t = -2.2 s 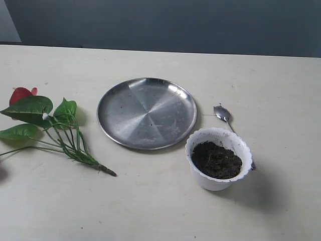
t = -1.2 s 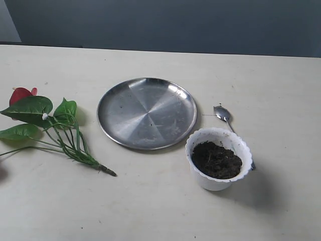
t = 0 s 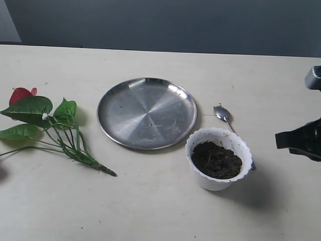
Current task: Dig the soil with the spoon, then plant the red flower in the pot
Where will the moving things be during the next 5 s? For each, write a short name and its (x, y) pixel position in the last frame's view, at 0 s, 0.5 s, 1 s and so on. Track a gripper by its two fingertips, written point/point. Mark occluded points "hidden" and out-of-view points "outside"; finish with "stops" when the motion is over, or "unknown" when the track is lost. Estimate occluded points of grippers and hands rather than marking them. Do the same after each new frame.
metal spoon: (234, 135) (234, 135) (234, 135) (235, 134) (239, 134) (239, 134) (239, 134) (248, 121) (261, 104) (270, 96) (268, 126)
robot's right gripper: (312, 136)/(312, 136) (295, 134)/(295, 134) (268, 123)/(289, 124) (261, 134)/(280, 135) (262, 132)/(274, 133) (260, 124)/(273, 126) (257, 106)/(270, 108) (252, 117)/(265, 118) (260, 121)/(261, 121) (287, 92)/(289, 91) (265, 140)/(266, 138)

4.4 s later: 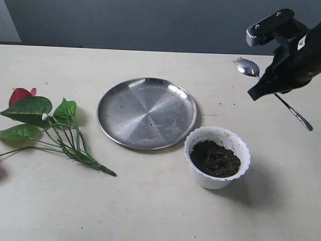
metal spoon: (271, 90) (269, 120) (266, 149) (265, 166) (264, 164) (263, 162) (228, 131) (154, 79) (144, 92) (146, 107) (146, 112)
robot's right gripper: (290, 79)/(292, 78) (266, 136)/(267, 134) (266, 160)/(267, 158) (272, 149)/(273, 147) (268, 151)/(270, 150) (263, 156)/(265, 155) (226, 110)/(228, 109) (171, 52)/(173, 52) (168, 78)/(170, 78) (165, 88)/(174, 86) (89, 109)/(103, 98)

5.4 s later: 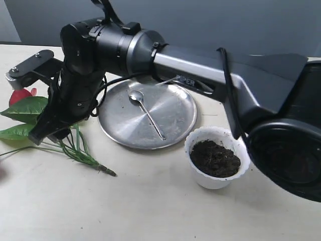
red flower with green leaves: (46, 129) (47, 130) (50, 126) (88, 47) (162, 30) (202, 45) (226, 60) (211, 58) (186, 74) (188, 77) (183, 80)
robot's right gripper: (84, 112)/(103, 97) (89, 123)/(106, 111) (94, 114)/(96, 113) (110, 43)/(114, 42) (213, 25)/(216, 25) (233, 61)/(236, 61) (254, 90)/(258, 89) (242, 85)/(246, 84) (226, 101)/(229, 100) (229, 113)/(232, 111) (226, 123)/(229, 122)

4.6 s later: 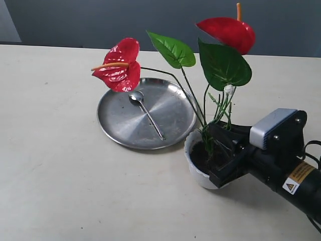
red flower with green leaves: (188, 78) (182, 81) (177, 84) (174, 84) (175, 82) (174, 83) (172, 84) stops
robot's right gripper: (230, 114)/(233, 113) (223, 127)/(225, 126) (227, 126)/(229, 125) (232, 125)/(235, 124) (229, 151)/(241, 146) (227, 144)/(238, 138) (233, 125)/(245, 120) (270, 114)/(285, 109) outside outside outside

